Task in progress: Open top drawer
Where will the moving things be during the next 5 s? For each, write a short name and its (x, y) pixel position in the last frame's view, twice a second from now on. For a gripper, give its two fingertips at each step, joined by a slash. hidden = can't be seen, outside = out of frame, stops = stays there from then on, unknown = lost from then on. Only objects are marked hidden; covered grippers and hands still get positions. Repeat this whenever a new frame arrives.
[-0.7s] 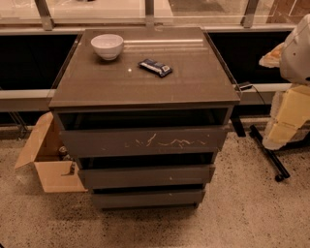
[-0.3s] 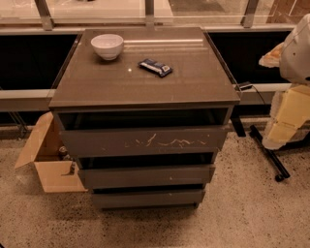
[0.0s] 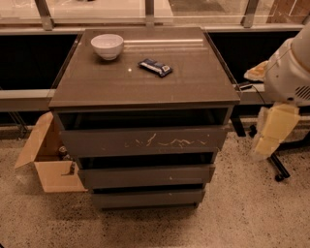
gray drawer with scratched front: (143, 136) (143, 136) (143, 136) (143, 136) (143, 136) (143, 136) (143, 136) (143, 136) (143, 143) (143, 149) (143, 147)
robot gripper with yellow fingers: (245, 76)/(256, 159) (219, 104)/(236, 177) (209, 113)/(228, 183) (204, 120)/(222, 185) (200, 122)/(216, 182) (196, 121)/(209, 177) (193, 121)/(204, 170) (191, 123)/(198, 161) (190, 135)/(193, 159) (189, 146)/(192, 159) (189, 143)/(191, 155)

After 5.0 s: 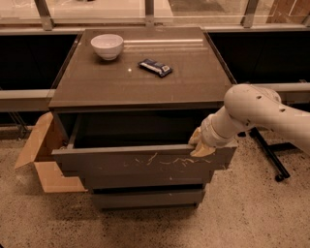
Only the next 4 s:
gray drawer with scratched front: (143, 147) (143, 147) (143, 147) (143, 147) (143, 147) (143, 153) (144, 159) (144, 163) (144, 163)
robot gripper with yellow fingers: (189, 143)/(191, 155) (188, 134)/(197, 167) (187, 124)/(202, 179) (184, 134)/(200, 185) (182, 143)/(199, 192) (183, 155)/(192, 181) (186, 167)/(193, 184) (184, 162)/(202, 199) (183, 141)/(209, 201)

